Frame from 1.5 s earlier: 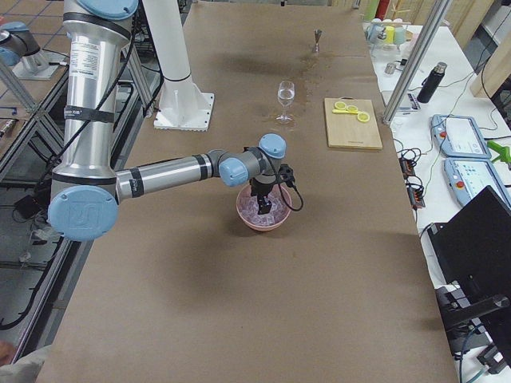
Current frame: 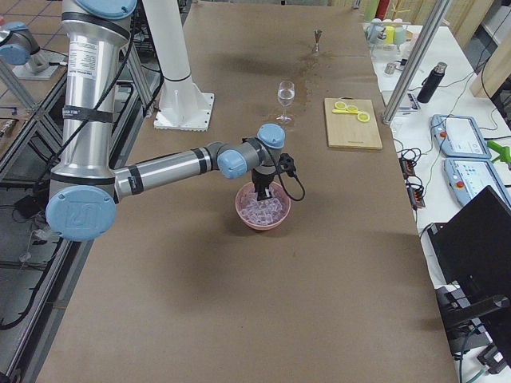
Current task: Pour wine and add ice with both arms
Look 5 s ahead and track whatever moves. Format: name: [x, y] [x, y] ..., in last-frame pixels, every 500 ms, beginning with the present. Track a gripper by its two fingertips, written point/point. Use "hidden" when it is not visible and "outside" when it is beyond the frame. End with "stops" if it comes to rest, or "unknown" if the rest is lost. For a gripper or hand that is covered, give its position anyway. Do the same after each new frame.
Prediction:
clear ice cube: [264, 200] [286, 156] [297, 113] [297, 87] [295, 78] [292, 81] [289, 87] [287, 94] stops
robot's left gripper: [285, 3]/[282, 9] [285, 3]/[282, 8] [285, 2]/[282, 7] [285, 1]/[282, 7] [285, 1]/[283, 7] [285, 1]/[283, 7] [285, 0]/[283, 6] outside/[284, 5] outside/[287, 1] outside outside
robot's right gripper: [257, 195]/[260, 200] [280, 159]/[282, 164] [293, 110]/[294, 115] [297, 79]/[297, 83] [296, 75]/[296, 79] [292, 79]/[292, 83] [290, 80]/[290, 84] [291, 73]/[291, 87] [308, 97]/[310, 114] [319, 159]/[326, 179] [319, 220]/[332, 245]

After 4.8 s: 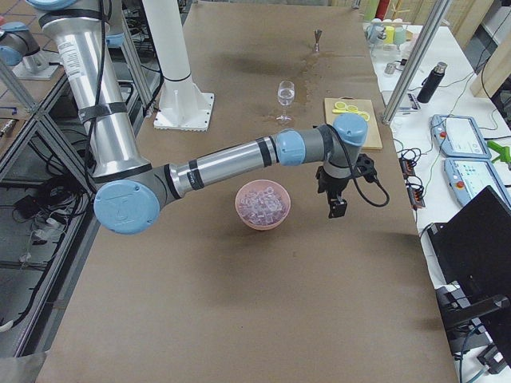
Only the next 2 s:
robot's right gripper: [321, 200]/[332, 223] [310, 239]/[322, 266] [302, 245]/[312, 273] [298, 247]/[308, 275] [292, 252]/[300, 281]

